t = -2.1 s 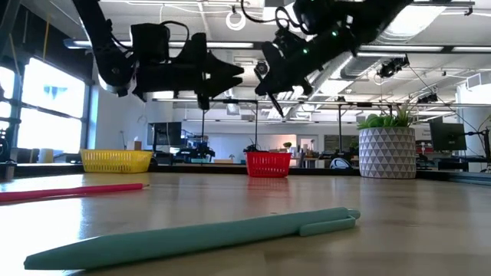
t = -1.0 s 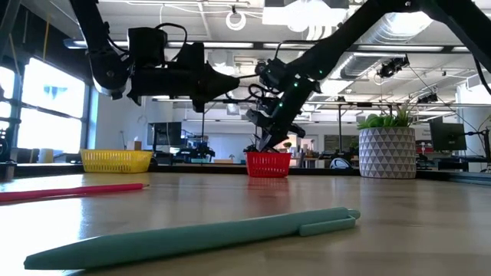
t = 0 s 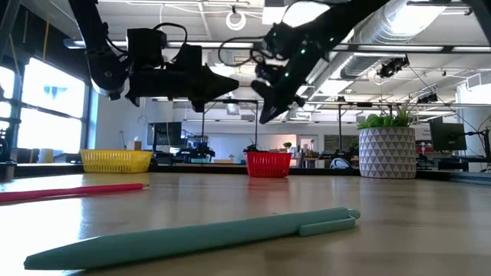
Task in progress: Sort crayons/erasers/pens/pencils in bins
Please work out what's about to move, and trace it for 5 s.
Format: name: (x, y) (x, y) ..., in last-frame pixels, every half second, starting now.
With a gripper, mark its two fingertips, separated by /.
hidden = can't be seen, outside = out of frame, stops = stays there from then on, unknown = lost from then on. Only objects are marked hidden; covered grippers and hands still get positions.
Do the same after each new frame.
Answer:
small pink eraser: hidden hidden hidden hidden hidden hidden (483, 136) (390, 123) (298, 97) (279, 106) (280, 143)
robot's left gripper: (238, 85)/(239, 84) (238, 86)/(239, 85) (239, 87)/(239, 86) (239, 88)/(240, 87) (239, 88)/(240, 86) (239, 88)/(240, 86) (239, 88)/(240, 87) (239, 88)/(240, 87) (242, 79)/(241, 77) (269, 58)/(268, 51) (270, 58)/(270, 51)
robot's right gripper: (262, 124)/(262, 124) (295, 112)/(295, 112) (340, 103)/(340, 103) outside outside outside outside (385, 115)/(385, 115) (284, 107)/(284, 107) (269, 72)/(269, 72) (268, 60)/(268, 60)

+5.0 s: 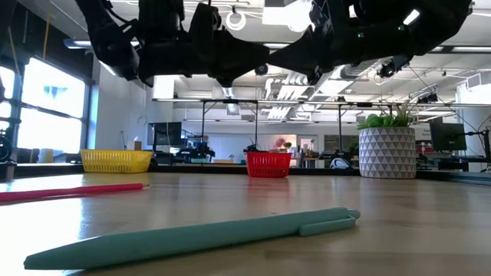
small pink eraser: (280, 143) (292, 181) (292, 181) (292, 181) (276, 158) (256, 130) (246, 114) (248, 116) (245, 122) (217, 117) (180, 95)
robot's left gripper: (270, 58)/(270, 51) (262, 100)/(261, 98) (251, 129)/(251, 129) (245, 132)/(245, 132) (247, 135)/(246, 135) (253, 120)/(252, 125) (250, 118)/(249, 121) (250, 115)/(250, 116) (251, 114)/(251, 114) (226, 143)/(226, 143) (120, 78)/(120, 78)
robot's right gripper: (268, 60)/(268, 60) (288, 112)/(288, 112) (306, 169)/(305, 170) (296, 184)/(294, 184) (278, 163)/(278, 164) (248, 121)/(248, 121) (248, 119)/(248, 120) (247, 115)/(247, 116) (249, 114)/(250, 130) (286, 120)/(288, 126) (289, 106)/(289, 106)

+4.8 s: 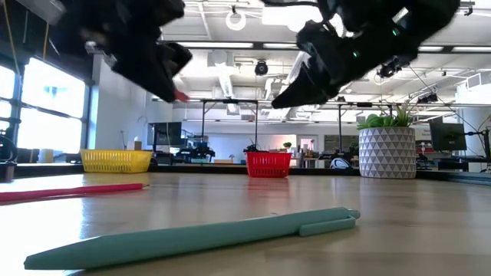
red pencil: (69, 192) (69, 192) (69, 192) (69, 192) (69, 192) (69, 192) (69, 192) (77, 193) (85, 194) (100, 190) (116, 187)
robot's left gripper: (182, 103)/(182, 103) outside outside outside outside (34, 83)/(28, 79) (64, 172)/(56, 176) (42, 202)/(33, 206) (34, 206)/(33, 206) (30, 205)/(30, 205) (68, 155)/(68, 155)
robot's right gripper: (273, 107)/(273, 107) (309, 99)/(309, 99) (306, 80)/(306, 80) (283, 78)/(283, 78) (297, 59)/(297, 59) (326, 37)/(326, 37) (356, 16)/(356, 16) (363, 14)/(363, 14) (364, 17)/(364, 17) (368, 40)/(368, 40) (370, 46)/(370, 46)

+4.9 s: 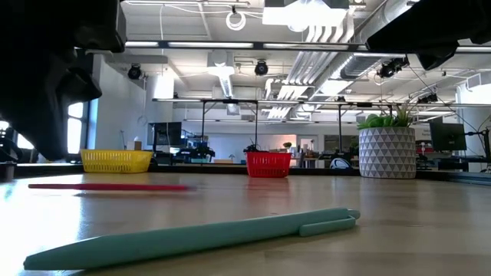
red pencil: (111, 187) (133, 185) (133, 185) (133, 185) (133, 185) (136, 186) (156, 184) (156, 184) (156, 184) (159, 184) (167, 183)
robot's left gripper: (61, 161)/(60, 161) (143, 140)/(141, 140) (175, 168)/(167, 168) (153, 188)/(149, 189) (144, 189)/(144, 189) (153, 185)/(153, 185) (164, 173)/(164, 173) (107, 156)/(107, 156) (99, 178)/(91, 178) (96, 189)/(94, 190) (99, 195)/(98, 195)
robot's right gripper: (370, 47)/(370, 47) (364, 48)/(364, 48) (361, 47)/(361, 47) (362, 49)/(362, 49) (362, 51)/(362, 51) (352, 88)/(352, 88) (299, 142)/(302, 150) (295, 140)/(298, 152) (290, 130)/(294, 143) (290, 130)/(294, 143) (271, 135)/(277, 146)

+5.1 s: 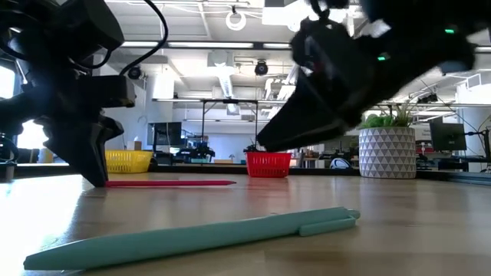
red pencil: (168, 183) (170, 183) (173, 183) (173, 183) (175, 183) (189, 177) (267, 136) (418, 44) hidden hidden hidden
robot's left gripper: (98, 195)/(98, 195) (102, 194)/(102, 194) (105, 194)/(105, 194) (107, 193)/(107, 193) (112, 191)/(111, 191) (128, 136)/(121, 136) (146, 34)/(145, 27) (160, 60)/(161, 57) (174, 62)/(176, 59) (175, 60)/(177, 56) (176, 59)/(177, 55)
robot's right gripper: (262, 143)/(268, 150) (240, 158)/(244, 158) (228, 187)/(233, 184) (224, 193)/(226, 192) (226, 195)/(226, 195) (229, 191)/(229, 191) (303, 130)/(303, 130) outside outside outside outside

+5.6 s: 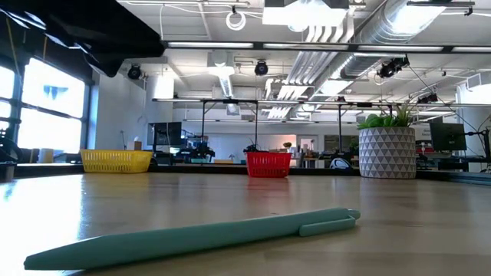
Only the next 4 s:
teal pen: (193, 238) (193, 238) (193, 238) (193, 238) (257, 243) (260, 242) (265, 218) (274, 191) (280, 183)
robot's left gripper: (169, 48)/(165, 40) outside (18, 167)/outside (134, 263)/outside outside outside (139, 257)/(139, 257) (189, 202)/(189, 202) (217, 187)/(217, 187)
robot's right gripper: outside outside outside outside (472, 59)/(472, 59) (448, 102)/(396, 122) (439, 215)/(373, 199) (407, 219)/(363, 203) (402, 220)/(398, 219)

